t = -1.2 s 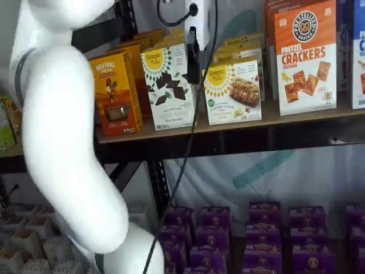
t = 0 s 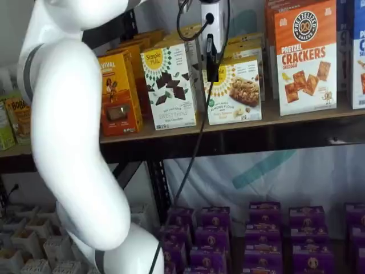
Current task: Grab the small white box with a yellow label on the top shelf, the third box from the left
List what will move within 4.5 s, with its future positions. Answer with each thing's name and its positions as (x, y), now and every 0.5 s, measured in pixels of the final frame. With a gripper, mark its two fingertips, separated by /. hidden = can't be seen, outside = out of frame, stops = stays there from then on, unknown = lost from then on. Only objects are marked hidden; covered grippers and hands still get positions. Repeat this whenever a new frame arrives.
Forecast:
white and yellow almond flour bar box: (232, 91) (232, 91) (232, 91) (232, 91) (232, 92) (232, 92) (232, 92) (230, 91) (219, 99) (210, 104)
gripper: (214, 80)/(219, 60) (217, 84)/(222, 68) (217, 85)/(221, 72) (217, 85)/(221, 74) (218, 85)/(221, 76) (219, 86)/(222, 79) (219, 86)/(221, 80) (218, 84)/(220, 79) (209, 84)/(211, 79) (193, 99)/(197, 94)

